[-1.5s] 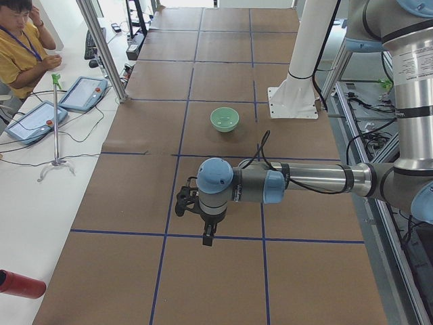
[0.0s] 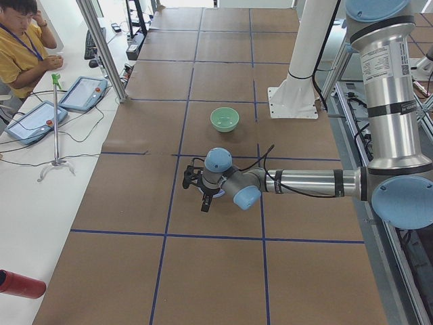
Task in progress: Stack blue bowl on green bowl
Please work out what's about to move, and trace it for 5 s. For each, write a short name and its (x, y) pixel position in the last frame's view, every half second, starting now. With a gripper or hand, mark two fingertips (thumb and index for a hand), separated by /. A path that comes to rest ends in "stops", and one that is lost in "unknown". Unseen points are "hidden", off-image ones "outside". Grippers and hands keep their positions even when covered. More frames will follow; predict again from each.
blue bowl: (212, 187) (212, 187) (212, 178) (214, 151) (216, 124) (220, 117) (223, 114) (224, 116) stops
robot gripper: (204, 211)/(207, 203) (208, 207)/(210, 201) (213, 194)/(214, 190) (217, 165)/(218, 161) (221, 135)/(222, 132) (225, 127)/(225, 124) (228, 122)/(228, 119) (230, 124)/(230, 121) (228, 126)/(228, 123) (222, 135)/(223, 129) (214, 176)/(215, 169)
human hand on the left: (59, 56)/(63, 59) (59, 53)/(63, 57) (55, 48)/(58, 51) (41, 37)/(42, 38) (28, 27)/(27, 24) (23, 24)/(23, 20) (20, 22)/(20, 17) (46, 39)/(49, 40) (61, 49)/(65, 53) (65, 51)/(70, 55) (64, 51)/(69, 54)
human hand on the right: (33, 17)/(34, 11) (47, 36)/(51, 36) (58, 49)/(64, 53) (61, 50)/(67, 54) stops

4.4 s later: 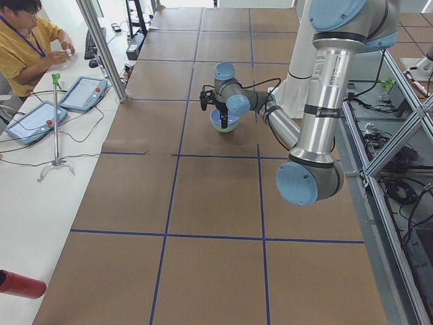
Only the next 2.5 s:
robot gripper: (224, 128)/(225, 123) (215, 169)/(217, 163) (206, 210)/(208, 203) (200, 241)/(203, 233) (203, 242)/(206, 234) (206, 242)/(209, 235)
human hand on the left: (65, 51)/(70, 55) (64, 51)/(69, 54) (63, 50)/(68, 53) (56, 47)/(60, 49) (33, 33)/(33, 33) (9, 20)/(7, 17)
human hand on the right: (64, 49)/(70, 54) (63, 49)/(69, 54) (62, 49)/(68, 53) (64, 46)/(69, 49) (74, 35)/(80, 35) (84, 24)/(89, 21)

